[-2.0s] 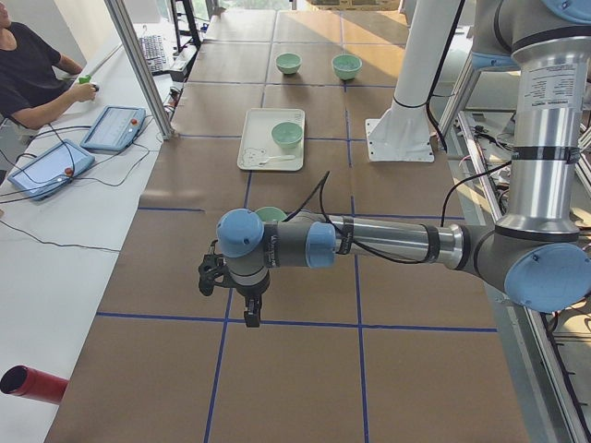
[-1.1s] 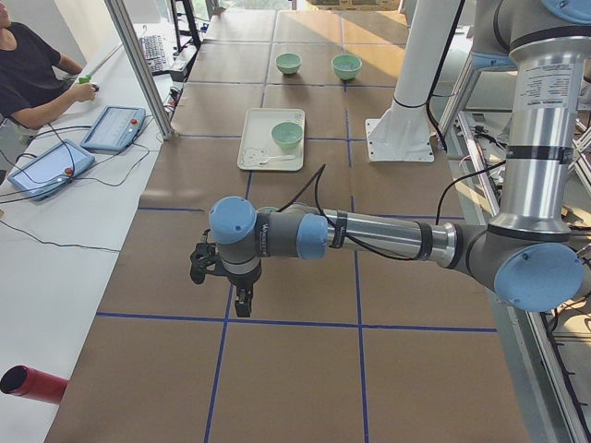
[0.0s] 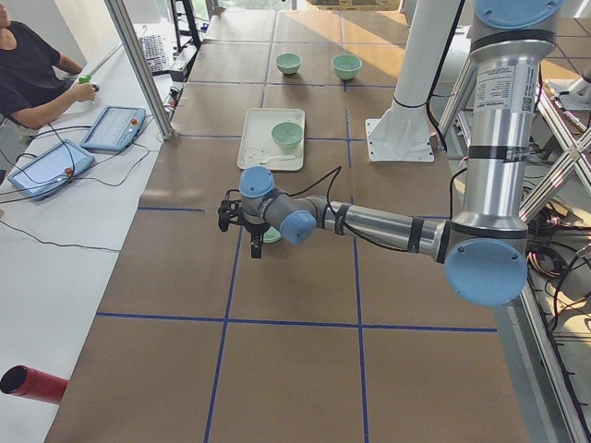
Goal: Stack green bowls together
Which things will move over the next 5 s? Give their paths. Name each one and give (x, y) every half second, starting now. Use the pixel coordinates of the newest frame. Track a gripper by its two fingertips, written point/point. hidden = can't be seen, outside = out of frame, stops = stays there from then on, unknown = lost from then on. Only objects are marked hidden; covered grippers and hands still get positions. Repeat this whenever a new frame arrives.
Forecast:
green bowl: (269, 224) (269, 224) (269, 223) (270, 221) (263, 197) (254, 171) (248, 149) (249, 138) (262, 133) (275, 129) (283, 127)
green bowl: (288, 64) (288, 64) (288, 64) (288, 64) (288, 64) (288, 64) (288, 64) (287, 63) (284, 58) (280, 53) (277, 50)
robot's left gripper: (257, 255)/(259, 230) (266, 253)/(267, 230) (272, 253)/(272, 232) (275, 239)/(275, 238) (269, 215)/(269, 214) (258, 178)/(258, 177) (254, 162)/(254, 161) (254, 151)/(254, 150) (266, 137)/(266, 136) (286, 136)/(286, 136) (290, 137)/(290, 136)
robot's right gripper: (284, 3)/outside (283, 8)/(284, 3) (283, 11)/(284, 6) (282, 20)/(282, 14) (282, 35)/(283, 28) (284, 54)/(285, 46) (287, 59)/(288, 53) (288, 59)/(288, 58) (286, 54)/(287, 54) (281, 46)/(281, 46) (279, 46)/(279, 46)

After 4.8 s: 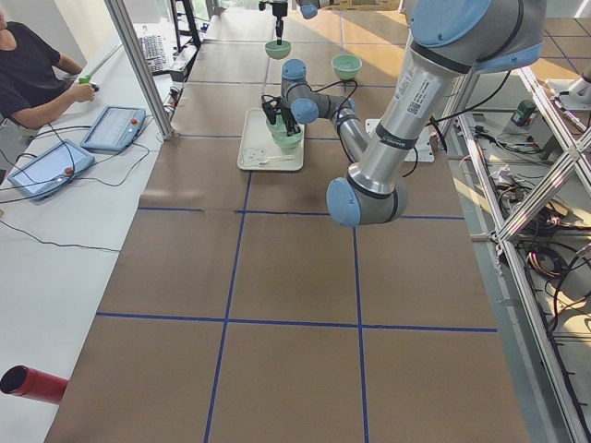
green bowl: (278, 50) (276, 49) hidden hidden hidden (288, 113) (288, 119) (287, 123) stops
robot's left gripper: (290, 136)/(289, 136) (292, 138)/(292, 137) (293, 140)/(289, 131) (277, 141)/(271, 123) (259, 154)/(258, 134) (248, 169)/(249, 149) (246, 174)/(248, 154) (246, 175)/(247, 155) (246, 176)/(247, 155) (244, 179)/(247, 159) (235, 203)/(242, 181)
robot's right gripper: (280, 46)/(280, 46) (279, 46)/(279, 46) (277, 45)/(277, 45) (270, 52)/(270, 52) (273, 75)/(273, 75) (284, 99)/(284, 99) (290, 111)/(290, 111) (289, 114)/(289, 114) (286, 116)/(288, 110) (283, 100)/(286, 90) (282, 66)/(282, 57)

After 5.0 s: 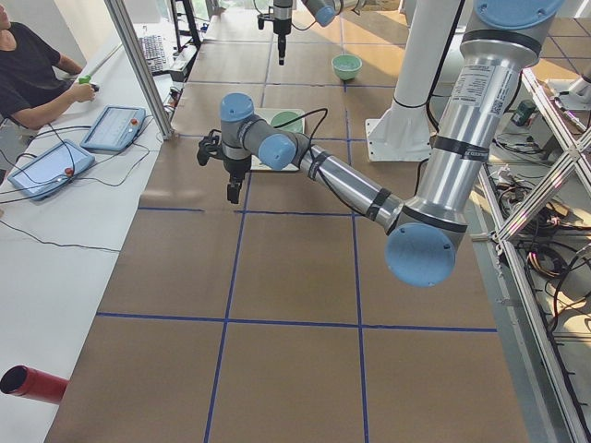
robot's left gripper: (236, 200)/(242, 178) (228, 240)/(238, 215) (227, 277)/(239, 250) (235, 296)/(246, 266) (243, 312)/(252, 281) stops
robot's right gripper: (283, 69)/(282, 59) (282, 38)/(279, 29) (288, 18)/(286, 10) (294, 12)/(292, 5) (294, 11)/(293, 4) stops

